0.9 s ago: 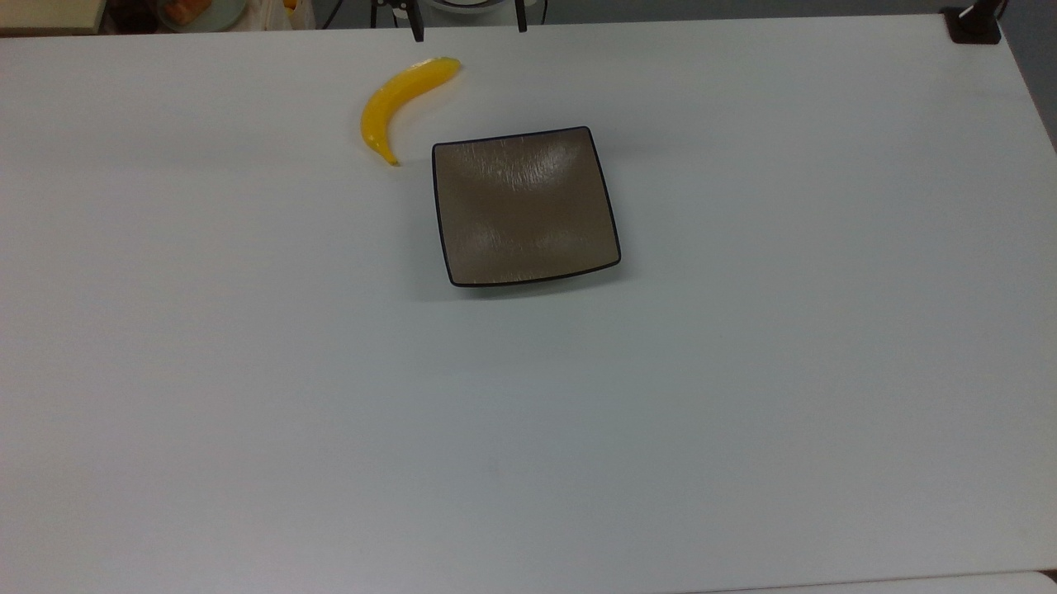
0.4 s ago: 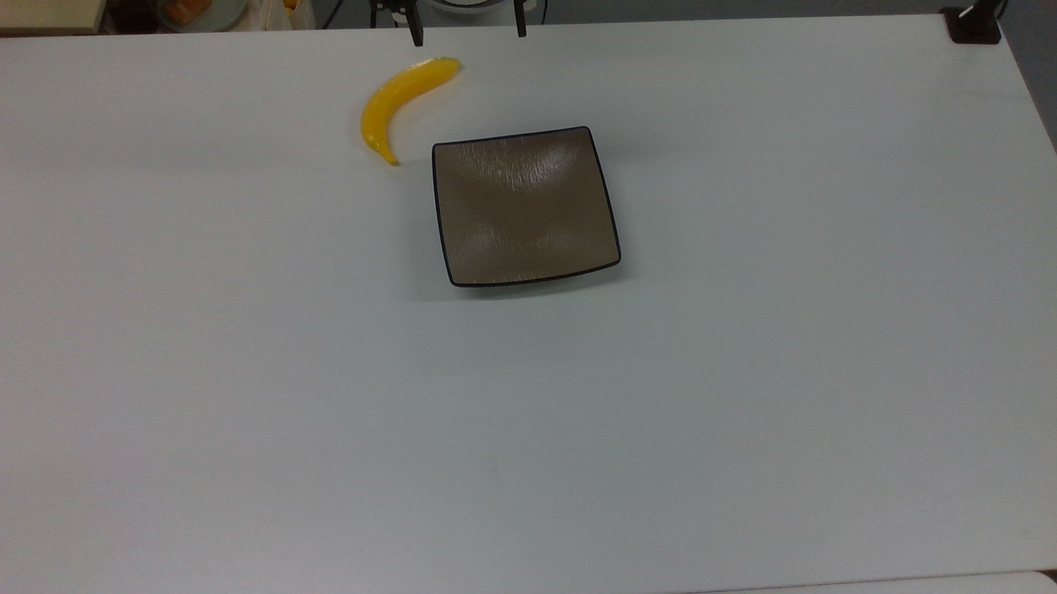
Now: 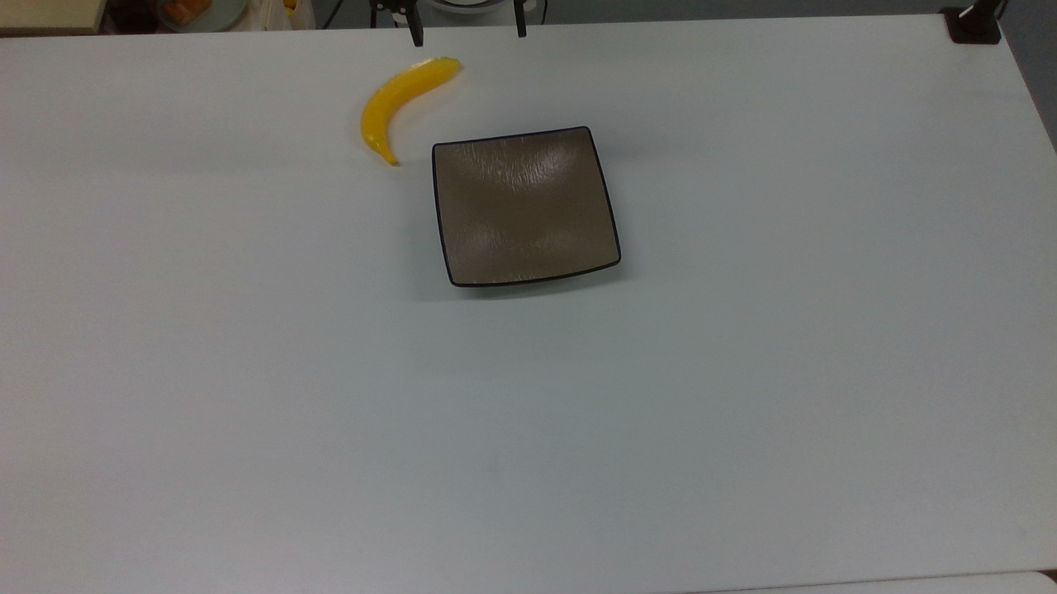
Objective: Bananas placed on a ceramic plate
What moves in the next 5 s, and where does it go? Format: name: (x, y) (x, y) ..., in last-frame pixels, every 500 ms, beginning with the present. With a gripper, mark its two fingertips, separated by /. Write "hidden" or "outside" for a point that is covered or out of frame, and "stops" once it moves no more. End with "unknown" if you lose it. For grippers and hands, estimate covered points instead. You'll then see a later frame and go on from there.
yellow banana: (396, 99) (396, 99) (396, 99) (396, 99) (396, 99) (396, 99) (396, 99) (396, 99) (391, 89) (380, 35) (400, 6)
gripper: (422, 38)/(515, 28) (417, 31)/(509, 21) outside outside (335, 16)/(400, 27) (342, 78)/(402, 93) (346, 108)/(402, 123) (358, 114)/(395, 124) (367, 113)/(388, 119) (351, 58)/(375, 64) (378, 20)/(406, 23)

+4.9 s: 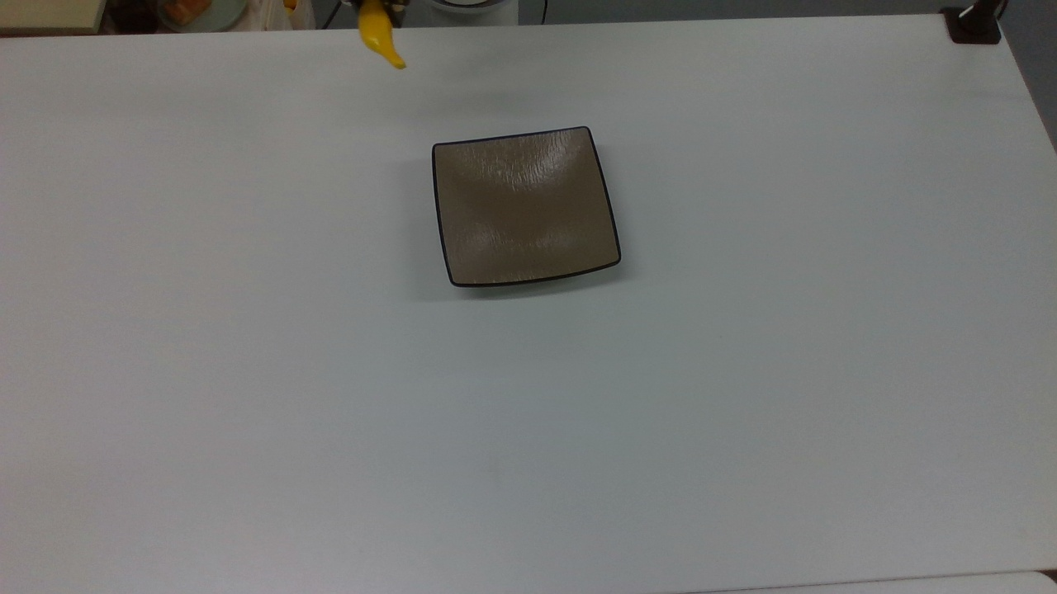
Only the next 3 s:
yellow banana: (391, 3) (467, 32) (494, 139) (514, 193) (509, 202) stops
gripper: (370, 21)/(398, 24) (439, 58)/(467, 60) (459, 166)/(484, 168) (479, 218)/(503, 221) (471, 217)/(534, 224) (458, 143)/(534, 142) (411, 6)/(499, 5)

